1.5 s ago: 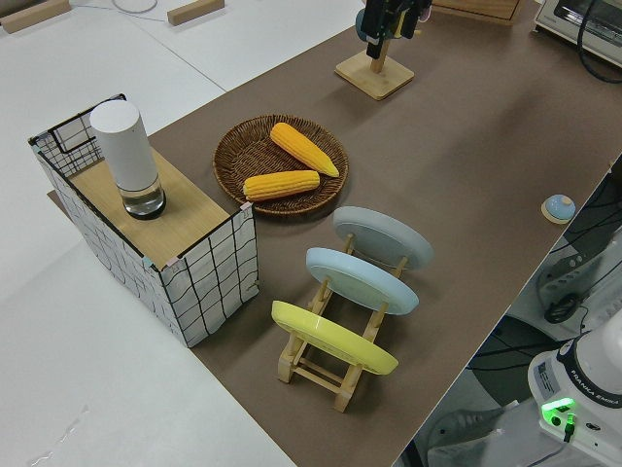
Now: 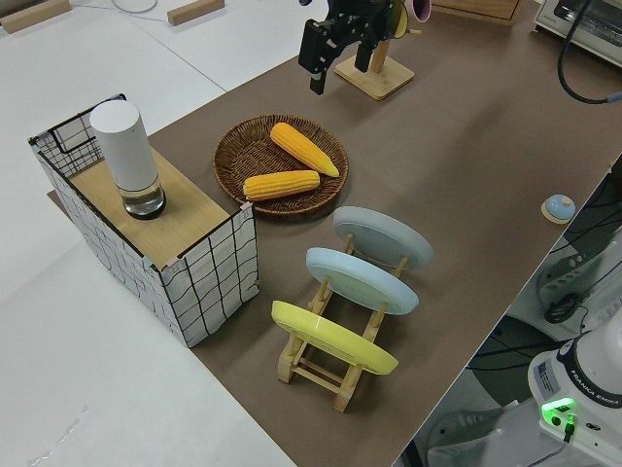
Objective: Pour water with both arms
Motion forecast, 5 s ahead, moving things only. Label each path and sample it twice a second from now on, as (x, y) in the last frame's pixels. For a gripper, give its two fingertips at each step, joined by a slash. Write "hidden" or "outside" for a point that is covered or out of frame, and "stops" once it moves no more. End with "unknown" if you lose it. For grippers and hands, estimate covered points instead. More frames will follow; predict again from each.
white and clear water bottle: (129, 161) (129, 161) (129, 161) (129, 161) (129, 161) (129, 161) (129, 161) (127, 156) (123, 147) (141, 122) (175, 87)
pink mug: (415, 6) (415, 6) (415, 6) (415, 6) (415, 6) (418, 4) (424, 1) (427, 0) hidden hidden hidden
left gripper: (318, 93)/(362, 71) (261, 129)/(311, 104) (204, 165)/(260, 137) (153, 193)/(213, 162) (124, 189)/(179, 156) (111, 185)/(163, 152) (108, 183)/(160, 149) (106, 177)/(154, 146) (105, 166)/(145, 141) (125, 141)/(161, 119) (158, 106)/(194, 85)

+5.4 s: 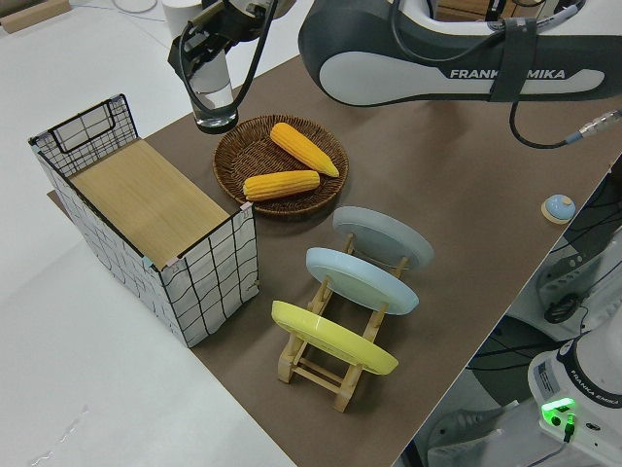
white and clear water bottle: (201, 59) (280, 66) (326, 82) (370, 99) (408, 110) (429, 105) (449, 100) (465, 106) (477, 119) (489, 132) (492, 137)
pink mug: hidden (462, 106) (455, 117) (448, 129) (442, 138) stops
left gripper: (185, 78)/(220, 57) (264, 81)/(296, 62) (311, 97)/(342, 78) (355, 114)/(385, 95) (393, 125)/(422, 107) (414, 119)/(443, 101) (435, 112)/(463, 96) (451, 117)/(478, 100) (463, 129)/(490, 112) (475, 141)/(502, 124) (478, 145)/(505, 127)
right gripper: (469, 56)/(479, 52) (472, 100)/(482, 98) (465, 112)/(478, 109) (458, 122)/(474, 117) (452, 129)/(470, 123) outside outside outside outside outside outside

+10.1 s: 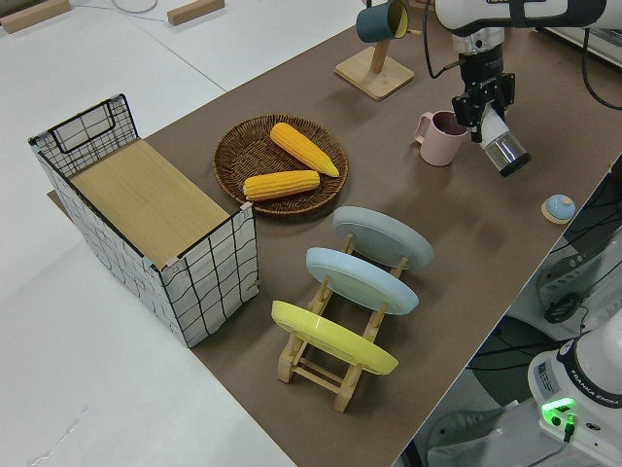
white and clear water bottle: (494, 135) (493, 134) (493, 132) (492, 133) (489, 136) (483, 138) (477, 140) (450, 126) (411, 102) (371, 78) (296, 77)
left gripper: (477, 141)/(504, 120) (477, 140)/(504, 118) (476, 138)/(503, 117) (476, 139)/(502, 118) (474, 144)/(501, 123) (469, 147)/(496, 127) (464, 149)/(490, 130) (437, 137)/(465, 118) (397, 115)/(426, 96) (356, 93)/(387, 74) (281, 94)/(313, 74)

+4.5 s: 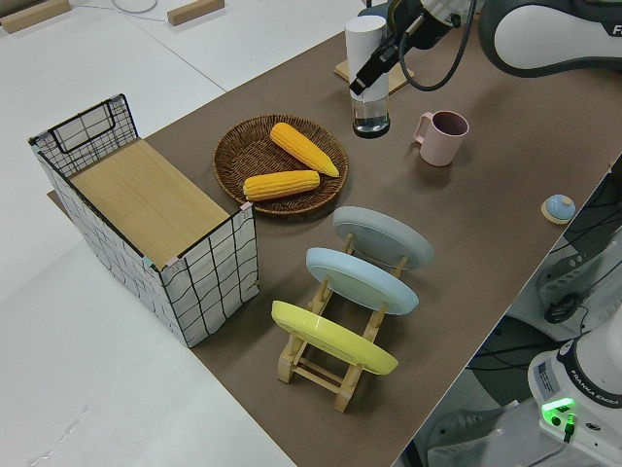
white and clear water bottle: (368, 77) (291, 77) (214, 78) (167, 102) (148, 134) (140, 156) (139, 167) stops
left gripper: (354, 91)/(384, 73) (275, 94)/(308, 75) (197, 97)/(232, 76) (149, 122)/(186, 99) (131, 154)/(168, 130) (124, 174)/(160, 151) (122, 186)/(158, 162) (120, 188)/(163, 160) (118, 191)/(168, 159) (121, 194)/(172, 161) (124, 198)/(177, 164)

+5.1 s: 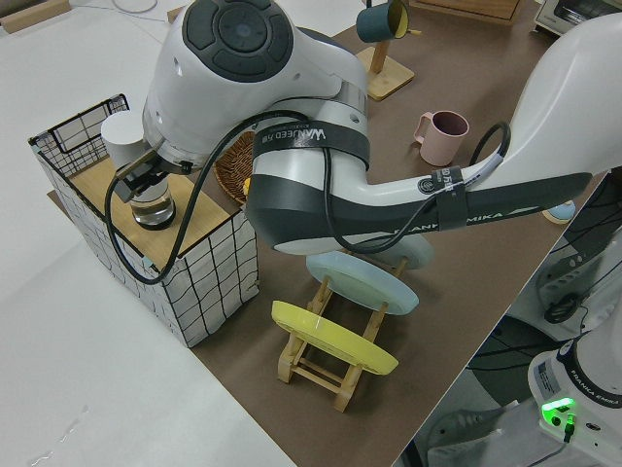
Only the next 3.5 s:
left gripper: (124, 198)/(178, 164) (152, 202)/(206, 169) (180, 206)/(233, 174) (217, 168)/(267, 138) (254, 124)/(301, 95) (280, 107)/(324, 81) (303, 95)/(345, 71) (316, 89)/(357, 65)

